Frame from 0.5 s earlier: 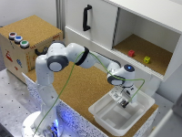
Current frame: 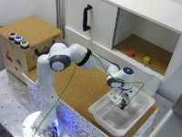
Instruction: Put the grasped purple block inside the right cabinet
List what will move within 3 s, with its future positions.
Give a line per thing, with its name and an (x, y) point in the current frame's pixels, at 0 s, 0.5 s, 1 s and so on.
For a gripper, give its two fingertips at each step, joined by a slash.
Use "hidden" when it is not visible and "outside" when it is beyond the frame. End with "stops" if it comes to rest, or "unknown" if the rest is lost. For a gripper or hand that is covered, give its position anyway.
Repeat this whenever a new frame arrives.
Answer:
purple block: hidden hidden hidden hidden (133, 71) (137, 58) (140, 57)
gripper: (127, 105)/(120, 98) (126, 103)/(121, 99) (126, 100)/(123, 98) (132, 88)/(129, 86) (136, 65)/(132, 63) (138, 55)/(134, 53) (142, 55)/(138, 53)

